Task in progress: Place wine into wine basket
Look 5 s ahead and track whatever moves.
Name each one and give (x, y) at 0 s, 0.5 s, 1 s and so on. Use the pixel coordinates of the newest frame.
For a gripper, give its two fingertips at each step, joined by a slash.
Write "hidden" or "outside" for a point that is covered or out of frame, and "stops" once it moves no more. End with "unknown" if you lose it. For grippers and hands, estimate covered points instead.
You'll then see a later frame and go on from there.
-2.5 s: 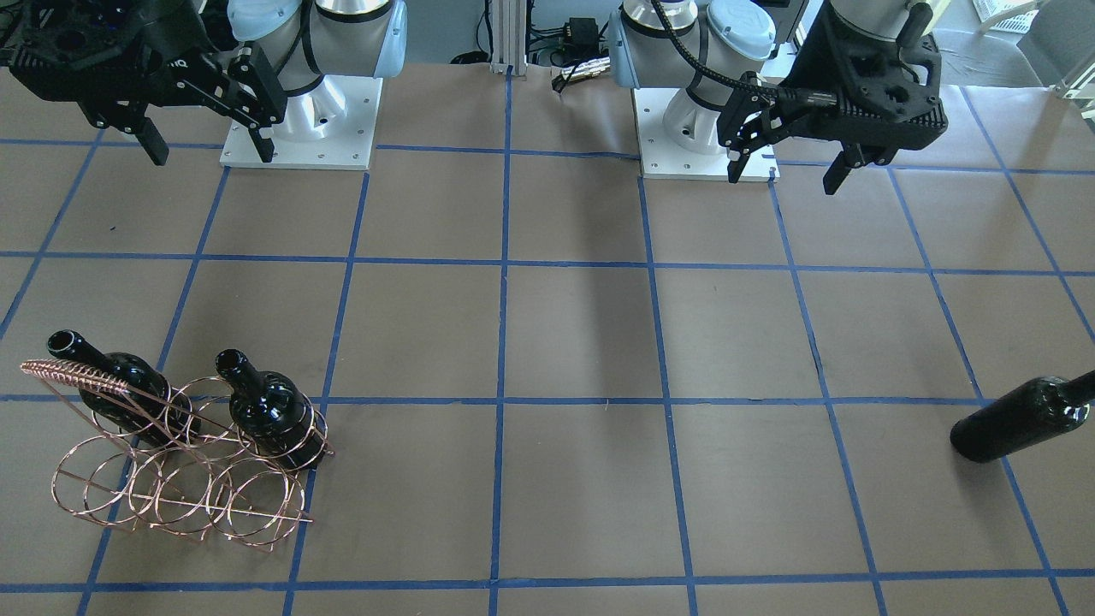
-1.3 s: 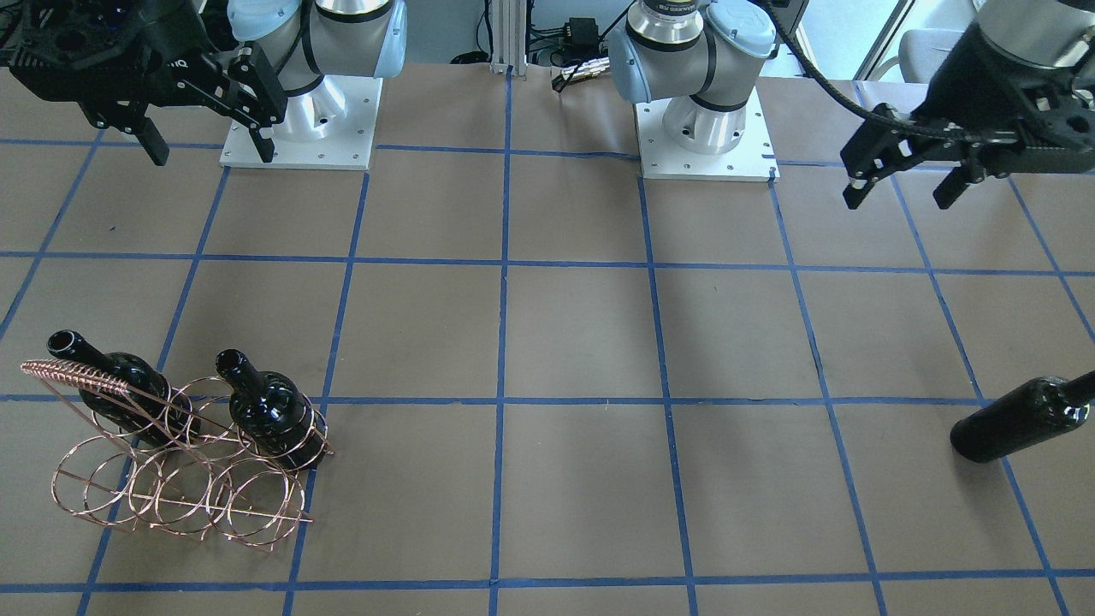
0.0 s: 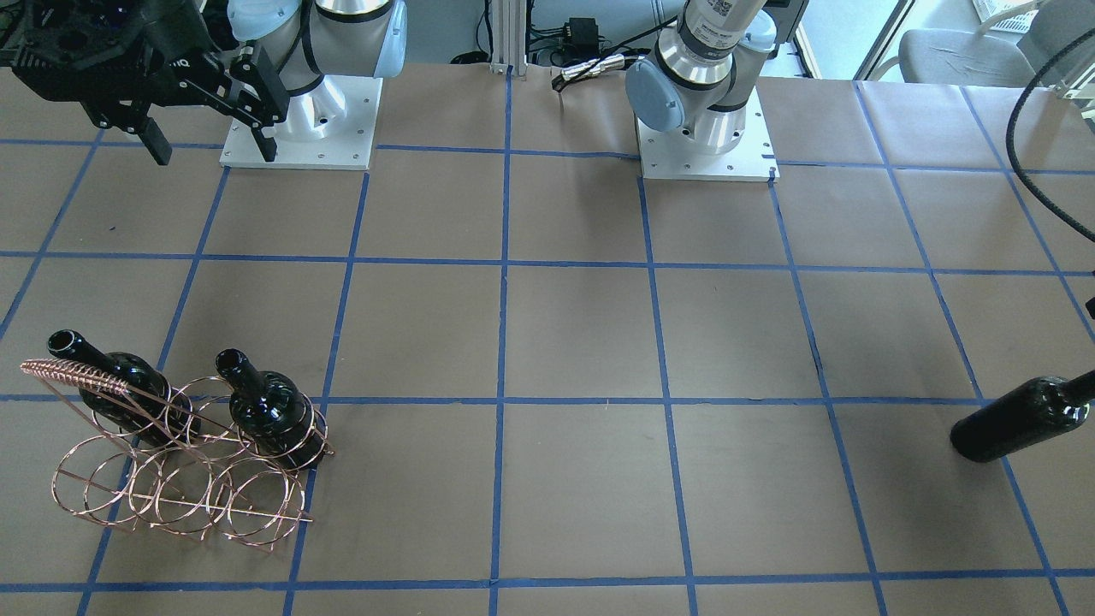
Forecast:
dark wine bottle: (1027, 416) (1027, 416) (1027, 416) (1027, 416) (1027, 416) (1027, 416) (988, 408) (947, 400) (905, 391) (782, 345) (720, 312)
robot's left gripper: outside/(1092, 313) outside/(1081, 358) outside/(1069, 373) outside/(1064, 378) outside/(1072, 388) outside/(1072, 392) outside/(1078, 390) (1074, 378)/(1046, 377) (988, 360)/(958, 358) (833, 314)/(805, 312) (728, 270)/(702, 267)

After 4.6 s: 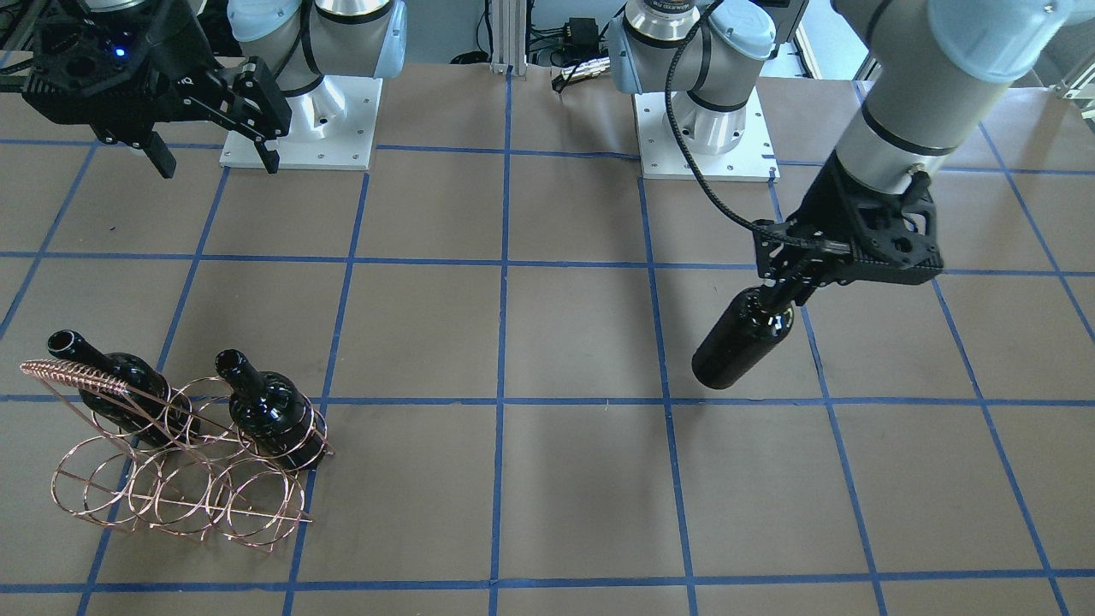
dark wine bottle: (748, 332) (711, 306) (674, 279) (655, 267) (653, 269) (652, 270) (650, 266) stops
robot's left gripper: (797, 300)/(770, 298) (716, 264)/(692, 261) (696, 247)/(673, 243) (683, 241)/(660, 237) (683, 245)/(660, 241) (684, 244)/(661, 241) (692, 246)/(654, 240) (724, 237)/(654, 226) (793, 234)/(715, 228) (863, 223)/(781, 223) (875, 224)/(793, 226)
robot's right gripper: (272, 166)/(175, 169) (272, 165)/(175, 167) (272, 167)/(174, 169) (274, 166)/(177, 170) (276, 167)/(180, 171) (276, 166)/(179, 169) (275, 166)/(178, 169) (282, 164)/(183, 164) (345, 163)/(245, 161) (423, 147)/(328, 140) (512, 142)/(423, 131)

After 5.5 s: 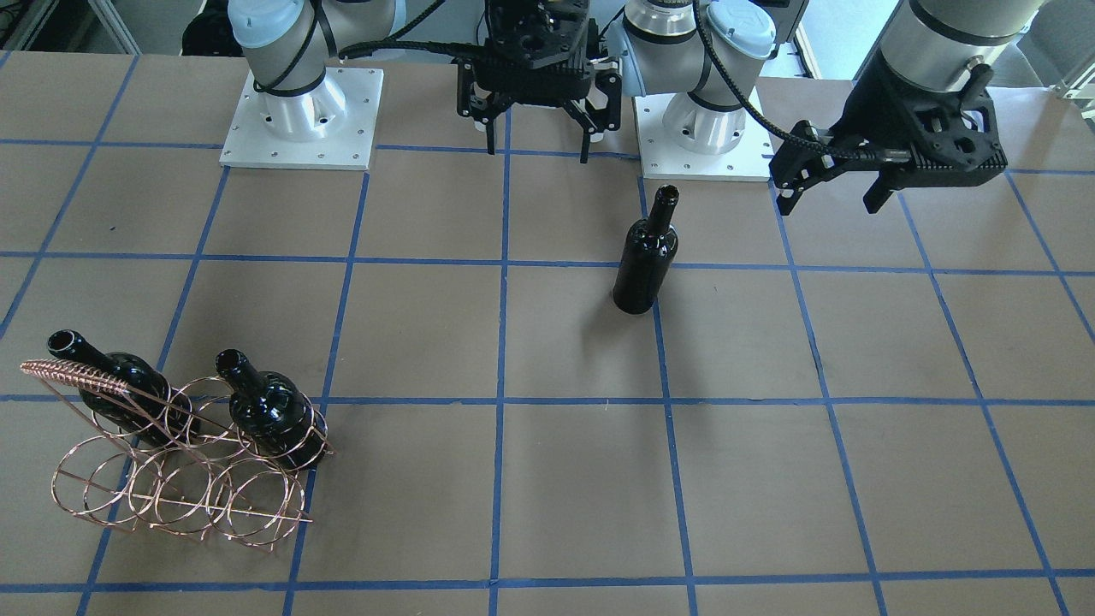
dark wine bottle: (647, 258) (647, 258) (647, 258) (647, 258) (646, 258) (643, 260) (640, 261) (561, 269) (419, 282) (262, 309) (204, 339)
robot's left gripper: (864, 208)/(785, 211) (878, 224)/(800, 228) (897, 226)/(819, 231) (936, 217)/(861, 227) (927, 209)/(854, 217) (939, 202)/(865, 212) (940, 200)/(865, 210) (938, 199)/(864, 209) (927, 199)/(853, 207) (920, 198)/(846, 205) (862, 195)/(782, 193)
robot's right gripper: (581, 158)/(497, 149) (647, 196)/(569, 189) (693, 202)/(620, 197) (695, 210)/(626, 206) (689, 218)/(626, 214) (676, 218)/(648, 217) (672, 217)/(649, 216) (616, 216)/(591, 216) (439, 234)/(409, 236) (248, 265)/(214, 270) (158, 275)/(122, 281)

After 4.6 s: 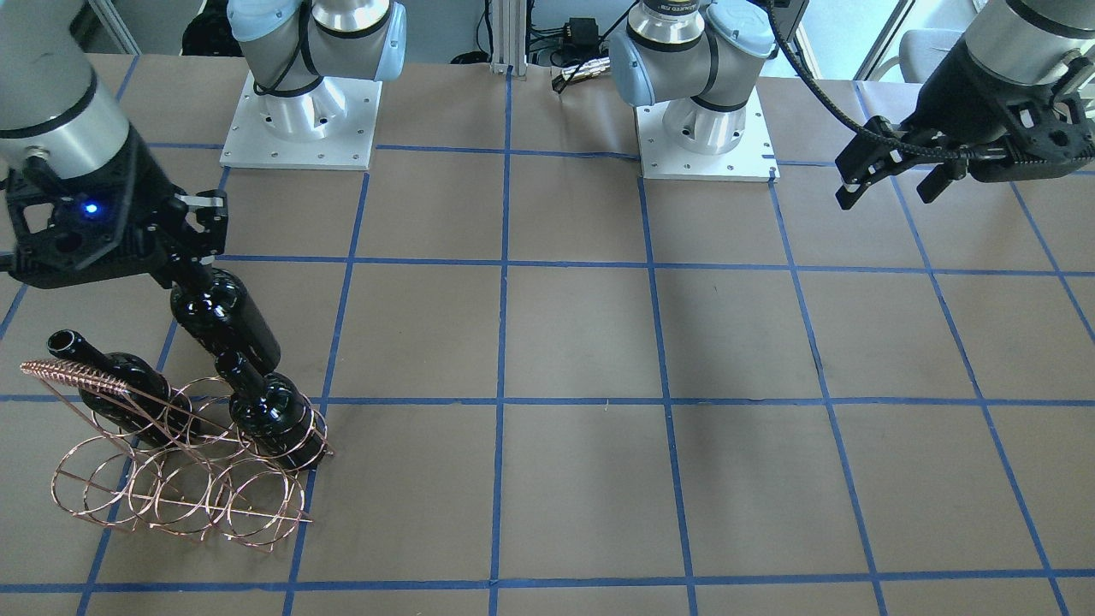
dark wine bottle: (221, 317) (198, 346) (176, 376) (168, 392) (177, 393) (185, 393) (192, 394) stops
robot's left gripper: (916, 198)/(841, 203) (841, 194)/(760, 189) (790, 196)/(712, 188) (787, 201)/(709, 192) (789, 206)/(710, 193) (808, 206)/(728, 198) (857, 215)/(774, 211) (871, 205)/(788, 202) (863, 207)/(780, 204) (853, 211)/(771, 212) (851, 209)/(769, 210)
robot's right gripper: (212, 270)/(177, 275) (150, 282)/(113, 288) (132, 342)/(93, 349) (128, 345)/(90, 352) (131, 329)/(94, 337) (142, 344)/(106, 351) (166, 366)/(134, 373) (181, 352)/(105, 368) (187, 267)/(87, 284) (278, 168)/(174, 174) (317, 159)/(217, 162)

